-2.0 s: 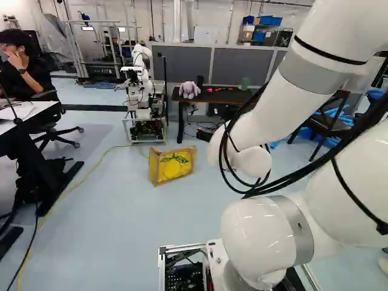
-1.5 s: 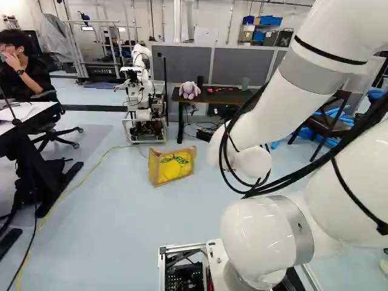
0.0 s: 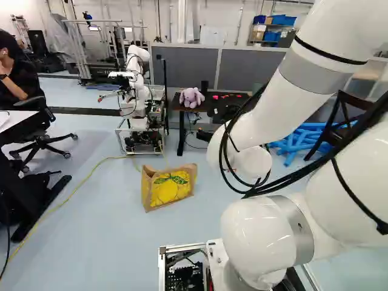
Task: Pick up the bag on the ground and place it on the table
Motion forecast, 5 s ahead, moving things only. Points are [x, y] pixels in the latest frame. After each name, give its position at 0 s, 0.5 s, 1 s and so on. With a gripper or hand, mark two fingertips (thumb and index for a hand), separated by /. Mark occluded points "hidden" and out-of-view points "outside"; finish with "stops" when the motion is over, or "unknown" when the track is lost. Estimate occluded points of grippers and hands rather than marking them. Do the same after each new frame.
tan tote bag with yellow lemon print: [169, 187] [174, 193] [184, 199] [186, 204] [187, 207] stops
hand on the right: outside [14, 54]/[3, 53] [38, 53]/[28, 52] stops
robot's right gripper: [201, 131]/[227, 130] [201, 131]/[227, 130] [201, 131]/[227, 130] [201, 131]/[227, 130] [199, 127]/[224, 126] [195, 129]/[219, 128] [192, 137]/[213, 134] [190, 144]/[211, 140] [188, 151]/[207, 146] [186, 158]/[203, 152] [185, 164]/[201, 156]

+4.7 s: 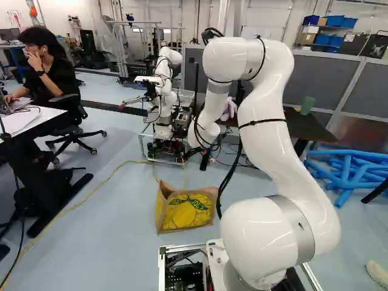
robot's right gripper: [185, 161]/[202, 154] [186, 167]/[201, 158] [188, 176]/[202, 165] [192, 184]/[202, 170] [195, 189]/[199, 172] [196, 192]/[196, 176] [194, 196]/[194, 179] [191, 199]/[190, 182] [188, 202]/[187, 186] [187, 205]/[186, 188] [186, 201]/[186, 195]

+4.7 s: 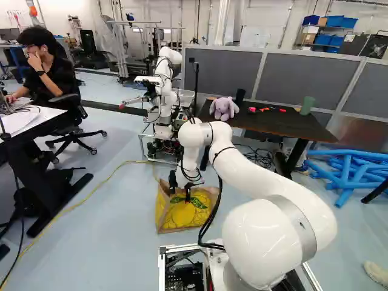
tan tote bag with yellow lemon print: [187, 207] [186, 204] [186, 204] [187, 203] [188, 202] [189, 202] [190, 206] [191, 209] [194, 210] [200, 205] [205, 198]
robot's right gripper: [186, 205]/[186, 190] [186, 199]/[186, 198] [186, 198]/[186, 197] [187, 197]/[187, 196] [187, 197]/[187, 197] [188, 197]/[188, 197] [189, 200]/[189, 200] [189, 203]/[189, 203] [191, 205]/[191, 204] [196, 201]/[196, 200] [200, 195]/[200, 194]

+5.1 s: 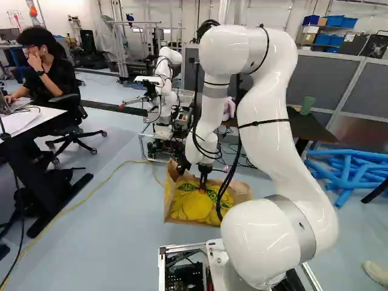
tan tote bag with yellow lemon print: [206, 196] [212, 192] [215, 186] [217, 181] [218, 177] [219, 174] [219, 169] [218, 163] [219, 157] [220, 152] [222, 148]
robot's right gripper: [201, 194]/[201, 193] [206, 188]/[206, 187] [209, 183]/[209, 182] [211, 177]/[211, 177] [212, 173]/[212, 173] [212, 169]/[213, 168] [212, 163]/[212, 162] [211, 155]/[212, 155] [211, 148]/[212, 148] [212, 143]/[212, 142] [213, 138]/[213, 138]

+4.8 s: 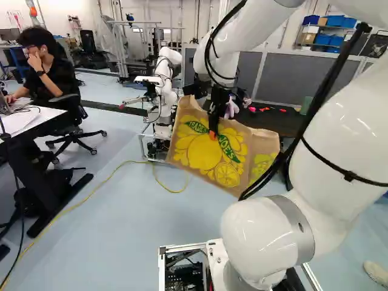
tan tote bag with yellow lemon print: [221, 150] [223, 144] [225, 138] stops
hand on the right: [38, 53]/[29, 53] [38, 53]/[29, 53] [38, 52]/[29, 53] [38, 52]/[29, 53] [28, 54]/[18, 55] outside outside outside outside outside outside
hand on the left: [16, 99]/[9, 102] [16, 99]/[9, 102] [16, 99]/[9, 102] [17, 99]/[10, 102] [8, 101]/[2, 103] outside outside outside outside outside outside
robot's right gripper: [212, 140]/[213, 139] [213, 135]/[214, 134] [215, 127]/[215, 127] stops

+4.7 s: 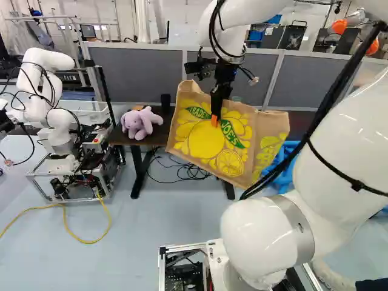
tan tote bag with yellow lemon print: [226, 136] [226, 135] [227, 134] [229, 130] [232, 126] [234, 121] [234, 118] [232, 117] [228, 119] [226, 122] [226, 124]
robot's right gripper: [215, 125]/[215, 125] [215, 125]/[215, 125] [216, 125]/[217, 124] [220, 121]/[221, 120] [223, 116]/[224, 116] [226, 111]/[227, 111] [230, 108]/[231, 108] [229, 110]/[230, 109] [225, 112]/[226, 112] [224, 115]/[225, 115] [222, 116]/[227, 113]

